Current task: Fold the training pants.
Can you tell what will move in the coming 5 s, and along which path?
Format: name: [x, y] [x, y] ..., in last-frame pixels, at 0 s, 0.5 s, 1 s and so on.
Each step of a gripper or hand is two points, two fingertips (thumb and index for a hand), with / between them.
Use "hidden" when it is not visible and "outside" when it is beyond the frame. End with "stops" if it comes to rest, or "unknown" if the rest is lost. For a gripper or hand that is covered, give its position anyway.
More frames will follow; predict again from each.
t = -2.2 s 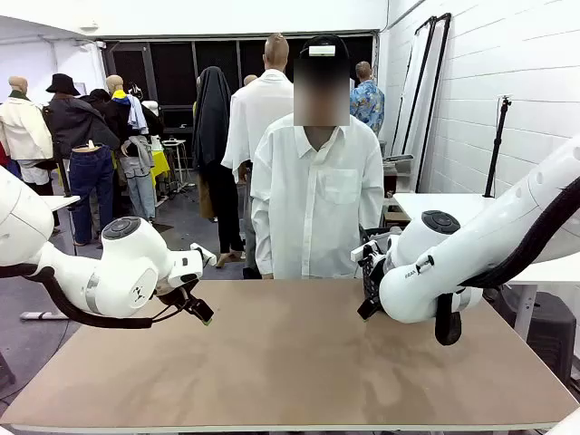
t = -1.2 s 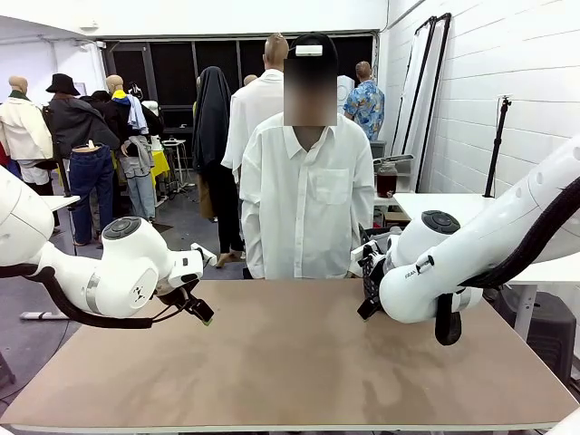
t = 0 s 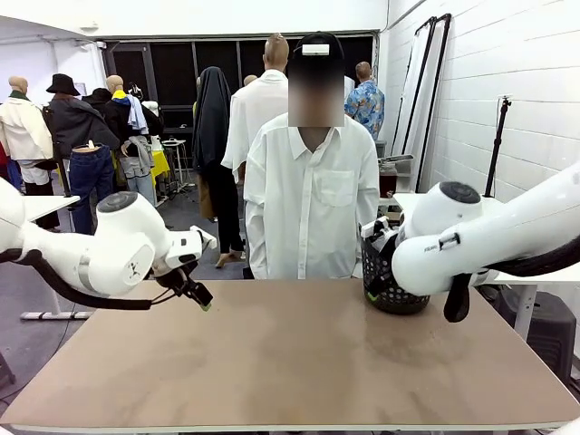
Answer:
gray training pants: [399, 266] [399, 266] [399, 266] [399, 266] [399, 266] [399, 266] [399, 266] [383, 211] [368, 156] [291, 113] [252, 147]
hand on the left: outside outside outside outside [323, 249]/[323, 254] [366, 251]/[370, 254] [409, 254]/[417, 254] outside outside outside [260, 86]/[259, 82]
hand on the right: outside outside outside outside outside outside [351, 279]/[355, 291] [355, 255]/[359, 266] [358, 230]/[363, 241] [355, 199]/[358, 211] [320, 158]/[318, 167]
robot's left gripper: [208, 310]/[184, 296] [208, 281]/[182, 269] [191, 262]/[164, 252] [184, 253]/[158, 242] [183, 247]/[157, 234] stops
robot's right gripper: [396, 283]/[371, 298] [404, 259]/[379, 275] [411, 241]/[385, 256] [414, 231]/[388, 246] stops

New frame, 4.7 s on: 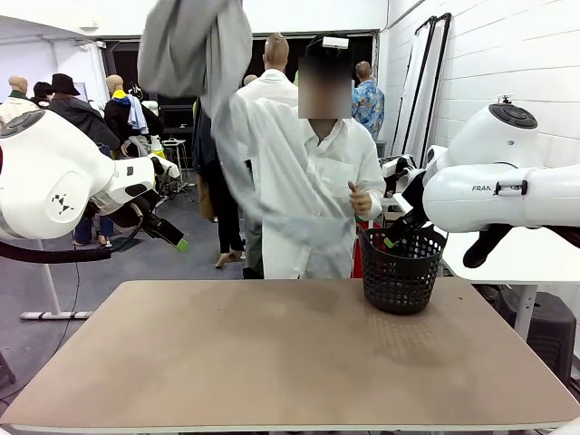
gray training pants: [223, 103] [272, 176] [303, 211] [297, 231] [297, 235] [298, 234] [298, 228] [296, 227] [298, 247] [300, 256] [284, 236]
hand on the left: outside [260, 86]/[259, 82] [278, 140]/[279, 128] [262, 138]/[263, 127] [278, 151]/[281, 130] [267, 164]/[275, 149] [261, 161]/[271, 154] [255, 167]/[263, 169] [261, 202]/[262, 210] [272, 206]/[268, 215] [242, 179]/[242, 189]
hand on the right: [350, 183]/[351, 196] [300, 141]/[296, 149] [318, 144]/[314, 149] [302, 160]/[297, 165] [305, 160]/[299, 163] [310, 153]/[300, 159] [325, 159]/[317, 163] [336, 170]/[329, 173] [336, 211]/[332, 217] [332, 217]/[332, 226] [328, 175]/[325, 186]

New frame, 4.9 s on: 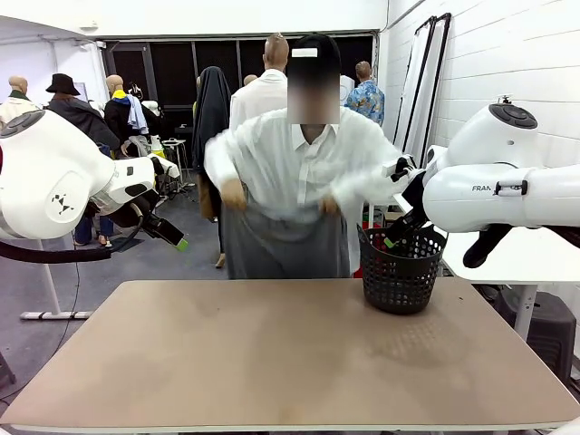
gray training pants: [285, 248] [279, 188] [276, 158] [279, 163] [284, 184] [295, 199] [307, 207] [308, 205] [303, 203] [292, 199] [294, 202]
hand on the left: [243, 201]/[243, 210] [238, 92]/[239, 104] [228, 26]/[228, 45] [220, 29]/[215, 49] [221, 75]/[225, 79] [243, 102]/[253, 96] [275, 109]/[283, 102] [275, 117]/[285, 119] [272, 117]/[281, 121] [269, 106]/[278, 104] [256, 116]/[260, 121]
hand on the right: [324, 201]/[322, 210] [346, 72]/[340, 90] [356, 23]/[347, 46] [353, 37]/[347, 58] [341, 61]/[335, 82] [325, 86]/[318, 103] [310, 112]/[304, 120] [317, 111]/[311, 121] [319, 113]/[312, 122] [315, 115]/[306, 121] [314, 112]/[304, 119]

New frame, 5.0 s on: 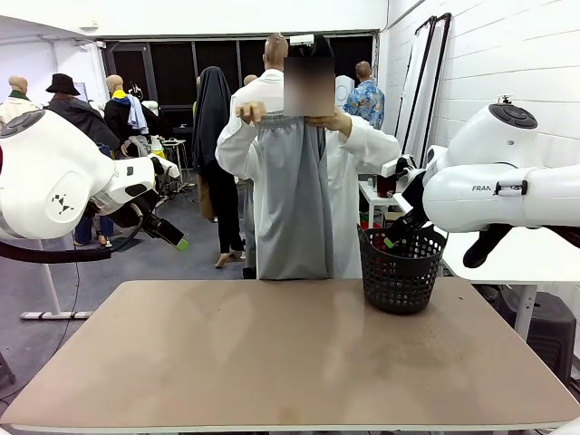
gray training pants: [294, 202] [304, 206] [289, 202] [281, 202] [281, 208] [281, 209] [276, 205] stops
hand on the left: [256, 116]/[260, 121] [279, 120]/[285, 128] [276, 111]/[280, 120] [272, 114]/[276, 123] [271, 126]/[277, 135] [275, 126]/[276, 135] [275, 121]/[268, 133] [270, 116]/[267, 128] [272, 116]/[268, 128] [276, 117]/[269, 129] [281, 121]/[274, 133]
hand on the right: [314, 112]/[304, 119] [312, 111]/[303, 118] [307, 114]/[298, 120] [305, 117]/[297, 122] [301, 121]/[292, 128] [293, 124]/[284, 133] [299, 156]/[294, 165] [313, 240]/[312, 252] [319, 257]/[318, 270] [323, 258]/[321, 271] [325, 259]/[324, 271]

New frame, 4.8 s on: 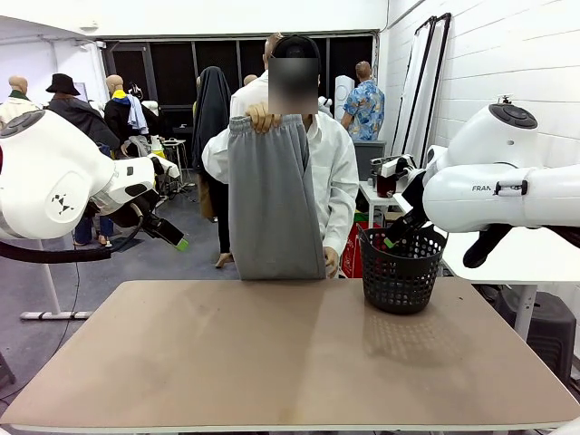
gray training pants: [274, 201] [277, 204] [281, 207] [284, 211] [286, 222] [287, 228] stops
hand on the left: [278, 118]/[270, 130] [286, 125]/[279, 137] [294, 131]/[288, 144] [300, 139]/[296, 153] [301, 151]/[297, 164] [303, 160]/[299, 175] [304, 164]/[302, 180] stops
robot's left gripper: [183, 247]/[157, 234] [183, 247]/[157, 234] [183, 247]/[157, 234] [183, 247]/[157, 234] [183, 247]/[157, 234] [184, 248]/[161, 233] [187, 252]/[176, 230] [184, 257]/[178, 234] [185, 261]/[181, 237] [195, 261]/[200, 236] [210, 253]/[214, 228]
robot's right gripper: [415, 228]/[388, 243] [415, 228]/[388, 243] [415, 228]/[388, 243] [415, 228]/[388, 243] [415, 228]/[388, 243] [413, 224]/[389, 243] [407, 209]/[396, 235] [403, 216]/[397, 243] [403, 214]/[397, 241] [390, 209]/[389, 238] [372, 206]/[372, 234]

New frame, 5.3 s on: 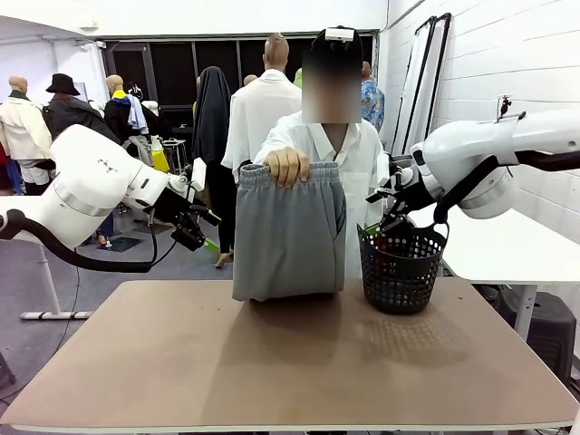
robot's left gripper: [217, 249]/[220, 224] [218, 251]/[220, 226] [227, 248]/[227, 225] [230, 246]/[230, 223] [231, 244]/[231, 220] [233, 242]/[234, 219] [238, 239]/[239, 215] [242, 233]/[241, 210] [245, 234]/[245, 211] [254, 227]/[253, 205] [262, 221]/[260, 199]
robot's right gripper: [368, 202]/[367, 231] [367, 202]/[367, 230] [355, 205]/[355, 233] [350, 209]/[353, 235] [344, 206]/[347, 233] [340, 212]/[343, 238] [338, 213]/[342, 240] [333, 207]/[335, 235] [331, 204]/[333, 231] [327, 194]/[328, 220] [322, 189]/[322, 214]

